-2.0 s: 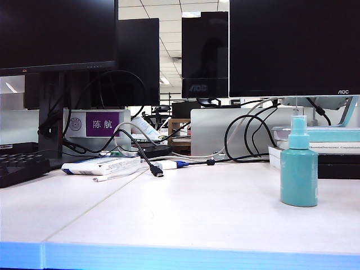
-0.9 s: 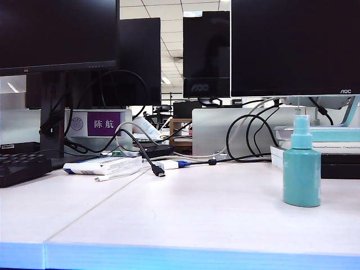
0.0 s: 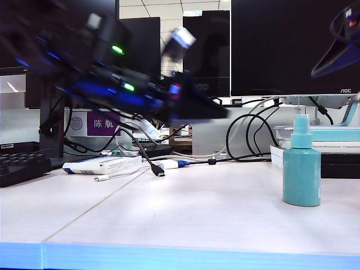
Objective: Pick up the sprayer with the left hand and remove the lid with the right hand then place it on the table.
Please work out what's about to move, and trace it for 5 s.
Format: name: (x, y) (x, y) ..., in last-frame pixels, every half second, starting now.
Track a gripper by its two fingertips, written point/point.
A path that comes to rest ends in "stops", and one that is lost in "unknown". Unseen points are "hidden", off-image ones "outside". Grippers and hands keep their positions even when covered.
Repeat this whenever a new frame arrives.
teal spray bottle: (301, 168) (306, 168) (310, 169) (310, 169) (310, 169) (309, 149) (304, 84) (300, 70) (324, 52) (335, 39) (332, 41)
clear plastic lid: (301, 124) (306, 123) (310, 123) (310, 123) (310, 123) (306, 103) (293, 39) (287, 30) hidden hidden hidden
robot's left gripper: (212, 119)/(228, 114) (284, 165)/(302, 158) (312, 175)/(338, 173) (324, 165)/(354, 161) (327, 184)/(359, 182) (334, 181)/(350, 180) (327, 123)/(334, 107) (332, 74)/(325, 41) outside outside outside
robot's right gripper: (315, 71)/(354, 98) (318, 57)/(354, 85) (318, 61)/(356, 93) (329, 47)/outside (345, 49)/outside (353, 55)/outside (345, 47)/outside outside/(342, 43) outside/(331, 32) outside/(324, 9) (321, 2)/(324, 12)

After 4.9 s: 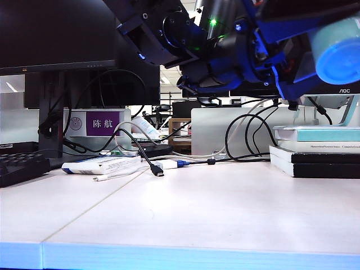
teal spray bottle: (336, 38) (321, 48) (300, 44) (293, 43) (237, 89) (212, 139) (187, 124) (182, 146) (179, 155) (176, 162) (175, 163)
clear plastic lid: hidden (322, 5) (316, 2) hidden (331, 26) (313, 103) (302, 148) (296, 169) (295, 178) (296, 182) (298, 183)
robot's left gripper: outside (343, 57)/(341, 26) (324, 54)/(321, 25) (331, 44)/(328, 16) (269, 95)/(273, 76) (219, 152)/(229, 150) (188, 126)/(204, 126) (185, 157)/(202, 156) (183, 169)/(199, 166) (174, 166)/(209, 159) (169, 109)/(203, 96)
robot's right gripper: outside/(322, 6) (321, 10)/(325, 18) (317, 1)/(321, 9) outside (326, 2)/(329, 6) (311, 96)/(315, 98) (294, 146)/(299, 147) (288, 173)/(293, 174) (290, 181)/(295, 182) (280, 178)/(300, 184) (264, 140)/(303, 153)

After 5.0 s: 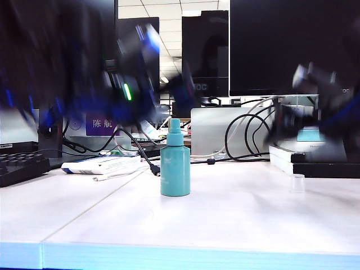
robot's left gripper: (170, 113)/(205, 100) outside outside outside outside outside outside outside outside stops
robot's right gripper: (264, 143)/(303, 156) (301, 12)/(333, 29) outside outside outside outside outside outside outside outside outside

